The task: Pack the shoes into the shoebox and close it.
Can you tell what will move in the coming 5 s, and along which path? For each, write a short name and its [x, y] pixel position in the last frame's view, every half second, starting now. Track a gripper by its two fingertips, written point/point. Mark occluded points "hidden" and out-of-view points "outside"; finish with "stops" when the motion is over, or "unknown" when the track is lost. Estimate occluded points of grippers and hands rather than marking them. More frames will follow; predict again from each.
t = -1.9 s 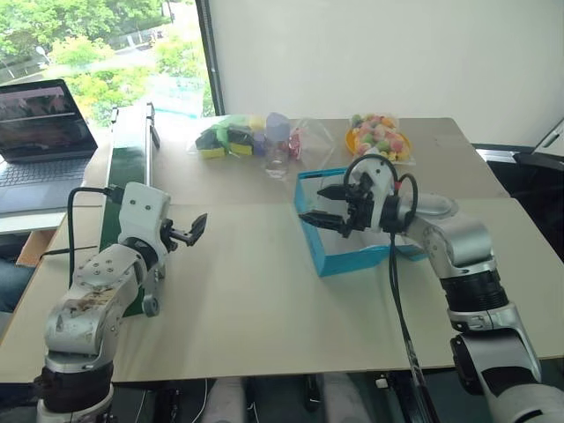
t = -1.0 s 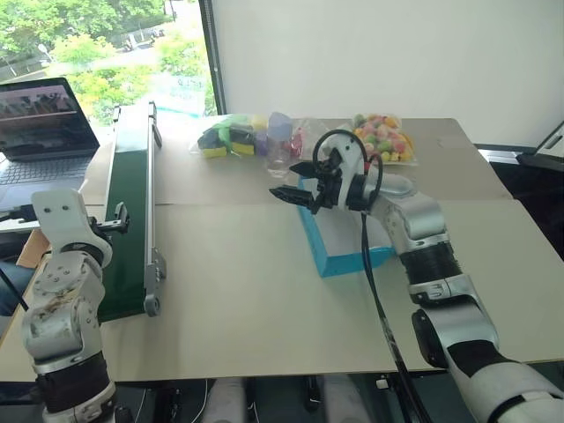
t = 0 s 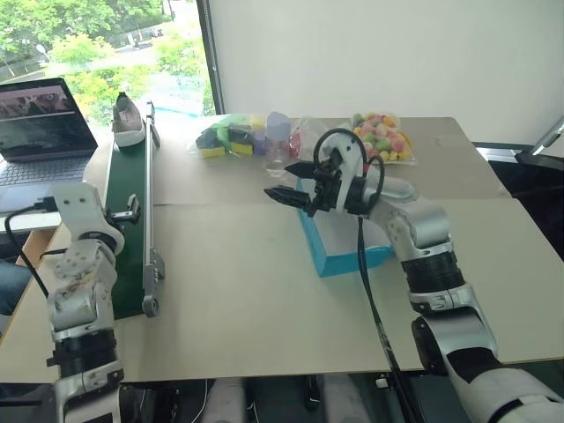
grey shoe with white sole: [128, 122] [125, 146] [122, 170] [123, 196] [128, 199] [214, 164] [280, 143] [305, 141] [307, 150] [322, 168] [343, 197]
left gripper: [93, 197]/[134, 195] [90, 194]/[130, 191] [97, 197]/[132, 196] [110, 203]/[128, 202] [116, 202]/[130, 205] [200, 167]/[212, 177] [263, 147]/[273, 163] [290, 145]/[297, 165] [291, 164]/[298, 173] [280, 180]/[295, 192] [279, 194]/[294, 211]
right gripper: [264, 190]/[284, 168] [262, 194]/[281, 168] [262, 197]/[280, 169] [264, 198]/[282, 170] [267, 196]/[286, 169] [296, 145]/[307, 139] [310, 134]/[318, 131] [313, 135]/[321, 133] [315, 140]/[324, 137] [330, 155]/[337, 151] [347, 184]/[353, 178]

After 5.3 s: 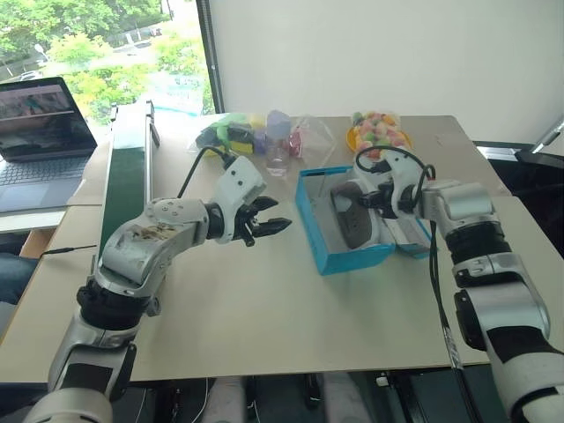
grey shoe with white sole: hidden hidden [123, 106] [126, 118] [127, 140] [122, 164] [122, 182] [130, 191] [245, 151] [295, 147] [325, 150]
left gripper: [279, 203]/[293, 222] [273, 195]/[288, 213] [218, 180]/[246, 187] [147, 186]/[184, 185] [107, 202]/[146, 201] [102, 210]/[142, 208] [108, 210]/[140, 209] [124, 211]/[139, 211] [230, 175]/[246, 179] [249, 178]/[270, 188] [245, 188]/[270, 204]
right gripper: [358, 201]/[363, 195] [328, 194]/[339, 174] [302, 184]/[322, 159] [272, 195]/[292, 171] [254, 213]/[271, 186] [262, 214]/[280, 188] [270, 212]/[289, 186] [276, 210]/[295, 185] [297, 148]/[309, 143] [316, 137]/[325, 135] [334, 141]/[342, 137]

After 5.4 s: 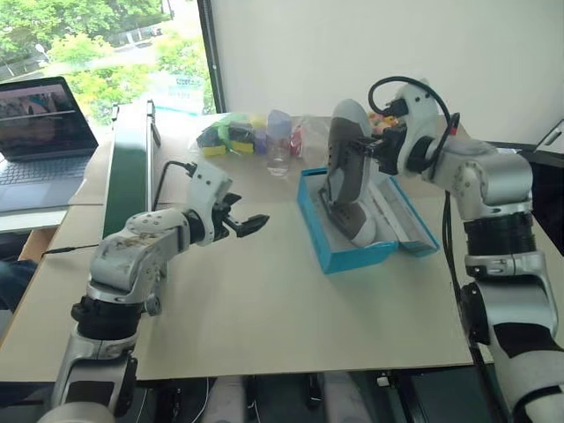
grey shoe with white sole: [348, 152] [338, 192] [328, 221] [326, 223] [328, 226] [336, 227] [333, 226] [333, 226] [331, 226] hidden hidden
blue shoebox lid: [401, 209] [398, 209] [395, 209] [394, 208] [395, 209] [401, 210] [397, 208] [398, 205] [397, 182] [380, 180] [356, 201]
left gripper: [241, 197]/[270, 217] [247, 196]/[275, 218] [247, 193]/[276, 216] [255, 200]/[281, 227] [265, 204]/[288, 235] [287, 193]/[303, 227] [296, 188]/[309, 223] [287, 185]/[301, 220] [283, 182]/[298, 217] [279, 182]/[295, 216] [269, 182]/[288, 215]
right gripper: [348, 145]/[355, 139] [338, 184]/[346, 178] [323, 210]/[334, 203] [318, 190]/[337, 178] [327, 184]/[350, 170] [380, 239]/[395, 234] [401, 261]/[408, 269] [405, 252]/[405, 267] [411, 226]/[409, 241] [388, 211]/[386, 218] [345, 210]/[342, 204]

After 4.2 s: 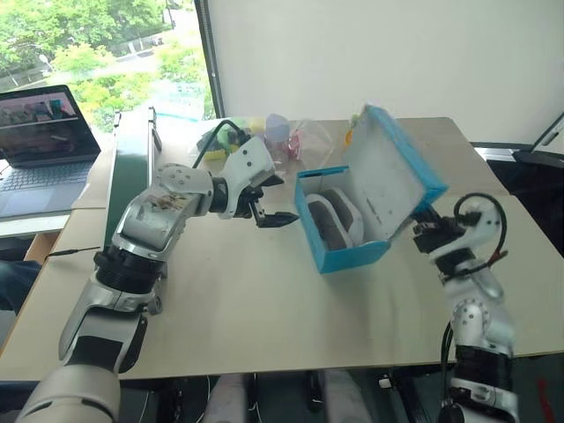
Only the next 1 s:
blue shoebox lid: [394, 167] [370, 189] [347, 210]
left gripper: [285, 182]/[300, 217] [275, 182]/[292, 216] [265, 182]/[285, 215]
right gripper: [414, 211]/[412, 226] [371, 211]/[368, 212] [328, 210]/[324, 198]

